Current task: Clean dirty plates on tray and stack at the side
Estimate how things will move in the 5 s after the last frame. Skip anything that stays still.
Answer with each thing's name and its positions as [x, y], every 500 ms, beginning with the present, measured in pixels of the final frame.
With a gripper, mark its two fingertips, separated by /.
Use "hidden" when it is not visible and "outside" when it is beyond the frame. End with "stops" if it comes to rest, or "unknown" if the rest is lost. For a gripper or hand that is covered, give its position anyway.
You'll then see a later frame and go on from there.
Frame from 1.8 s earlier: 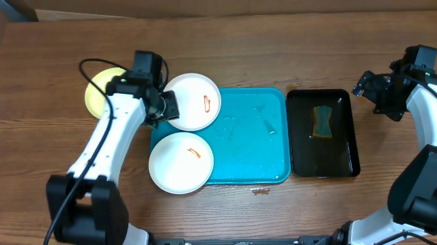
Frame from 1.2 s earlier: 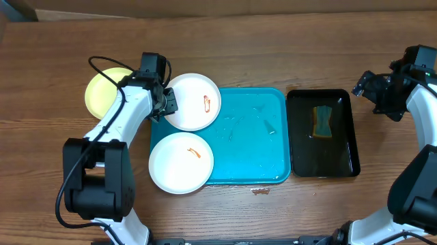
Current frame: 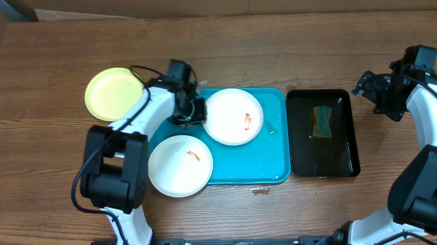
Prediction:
white plate: [234, 116] [236, 118] [236, 118] [236, 118] [236, 118] [243, 122] [247, 123] stops
robot's left gripper: [202, 122]/[205, 121] [202, 114]/[216, 113] [204, 109]/[214, 110] [204, 108]/[213, 109] [204, 111]/[210, 111] [213, 119]/[213, 119] [216, 117]/[222, 117] [215, 115]/[224, 115] stops
robot's right gripper: [355, 90]/[382, 108] [355, 90]/[382, 108] [355, 90]/[382, 108] [355, 90]/[382, 108] [345, 93]/[369, 112] [319, 113]/[344, 124] [312, 130]/[335, 137] [313, 141]/[329, 146] [313, 125]/[333, 131] [312, 126]/[330, 132] [311, 114]/[335, 121]

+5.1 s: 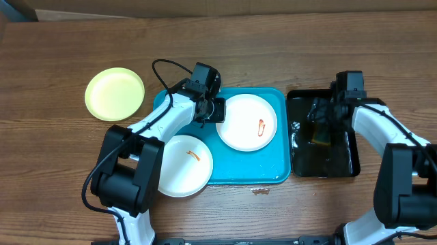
green and yellow sponge: [322, 129] [322, 129] [322, 129] [322, 129] [321, 129] [319, 130] [320, 130] [322, 129] [323, 127] [318, 120] [306, 112]
robot's left gripper: [213, 115]/[223, 114] [210, 114]/[221, 114] [212, 114]/[220, 114] [214, 115]/[218, 115] [212, 116]/[218, 116] [212, 116]/[219, 116] [217, 118]/[217, 118] [220, 117]/[221, 117] [221, 123]/[222, 123] [223, 123]/[223, 123] [217, 128]/[225, 127]
robot's right gripper: [313, 113]/[333, 120] [312, 118]/[334, 125] [314, 128]/[333, 134] [314, 129]/[333, 135] [317, 131]/[327, 134] [319, 133]/[320, 133] [319, 133]/[320, 134] [322, 130]/[322, 130] [325, 128]/[325, 128] [320, 129]/[320, 129] [294, 110]/[294, 110]

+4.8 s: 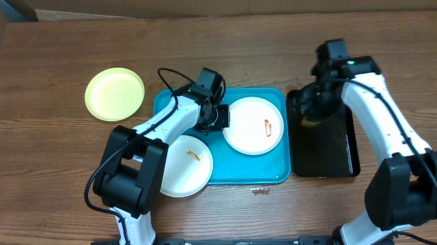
green and yellow sponge: [312, 110] [298, 115] [284, 120] [271, 125] [262, 124] [268, 112] [315, 118] [318, 125] stops
robot's right gripper: [312, 112]/[312, 112] [280, 107]/[280, 107] [275, 118]/[275, 118] [273, 125]/[273, 125] [257, 131]/[257, 131] [270, 110]/[270, 110] [315, 121]/[315, 121] [312, 128]/[323, 130] [307, 120]/[328, 123] [301, 127]/[326, 132] [312, 136]/[317, 137]

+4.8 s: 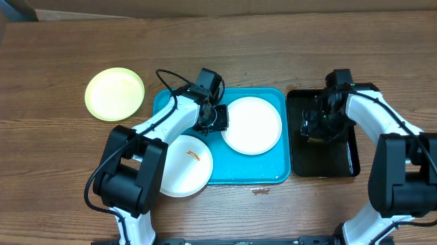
white plate: [251, 126] [251, 126] [251, 126] [251, 126] [251, 126] [251, 126] [250, 120] [255, 97] [295, 101] [326, 101] [353, 102]
robot's left gripper: [216, 127]/[225, 126] [216, 127]/[225, 126] [217, 127]/[225, 125] [217, 126]/[225, 124] [217, 122]/[227, 121] [222, 125]/[226, 125] [217, 120]/[217, 120] [222, 90]/[222, 90] [268, 93]/[268, 93] [303, 91]/[303, 92] [338, 91]/[338, 91]
robot's right gripper: [303, 134]/[327, 139] [305, 134]/[330, 138] [309, 125]/[330, 128] [308, 116]/[335, 120] [309, 114]/[334, 118] [324, 96]/[354, 105] [347, 99]/[377, 114] [350, 93]/[378, 108] [387, 90]/[412, 113] [401, 95]/[424, 120] [401, 95]/[424, 120]

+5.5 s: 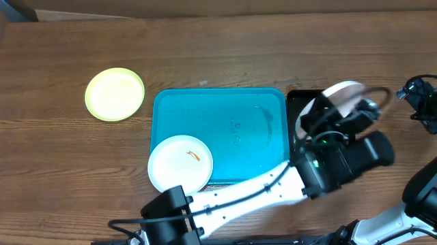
white plate: [332, 110] [262, 84] [156, 80] [111, 88] [114, 93] stops
white plate: [180, 166] [180, 166] [180, 166] [180, 166] [180, 166] [180, 166] [180, 166] [180, 166] [181, 167] [186, 160] [197, 137]
robot's left gripper: [316, 97]/[316, 97] [245, 77]/[245, 77] [110, 92]/[110, 92] [81, 108]/[82, 108] [89, 115]/[100, 103] [127, 132]/[139, 124] [147, 168]/[159, 161] [153, 196]/[164, 188] [157, 203]/[164, 197] [163, 191]/[164, 191] [172, 147]/[173, 147]

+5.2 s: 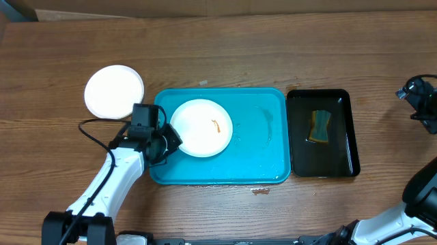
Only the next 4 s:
white plate: [201, 128] [216, 127] stops
robot's left gripper: [174, 142]/[175, 141] [185, 139]/[195, 134] [181, 130]/[195, 125] [189, 136]/[204, 131] [186, 137]/[203, 132] [180, 138]/[210, 130] stops
robot's right gripper: [401, 95]/[424, 120] [401, 95]/[424, 120] [401, 95]/[424, 120] [408, 83]/[429, 109] [368, 80]/[376, 99] [309, 109]/[334, 118] [308, 119]/[334, 123] [316, 120]/[321, 121] [307, 130]/[328, 133]

